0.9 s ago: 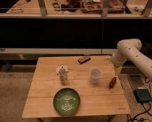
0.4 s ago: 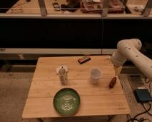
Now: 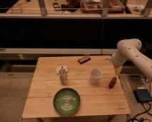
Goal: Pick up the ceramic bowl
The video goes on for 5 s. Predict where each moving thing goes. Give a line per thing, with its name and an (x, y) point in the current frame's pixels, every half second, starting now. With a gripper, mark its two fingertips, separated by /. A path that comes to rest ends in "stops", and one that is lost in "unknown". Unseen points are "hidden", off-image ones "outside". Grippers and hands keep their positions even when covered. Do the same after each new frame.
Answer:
robot's right gripper: (115, 74)/(105, 61) (115, 74)/(105, 61) (115, 74)/(105, 61) (115, 74)/(105, 61) (109, 69)/(96, 56) (100, 76)/(84, 67) (99, 77)/(82, 68) (85, 85)/(68, 82) (83, 87)/(67, 89) (82, 88)/(67, 90) (82, 91)/(69, 91)

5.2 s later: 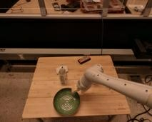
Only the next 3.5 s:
green ceramic bowl: (67, 102) (67, 102) (67, 102) (66, 102) (62, 104) (58, 100) (54, 96) (52, 94)
robot's right gripper: (81, 92)/(71, 92) (82, 92)/(74, 94) (83, 94)/(75, 97) (80, 96)/(72, 100) (75, 98)/(71, 100) (73, 98)/(72, 98) (67, 96)/(66, 96) (68, 90)/(67, 90)

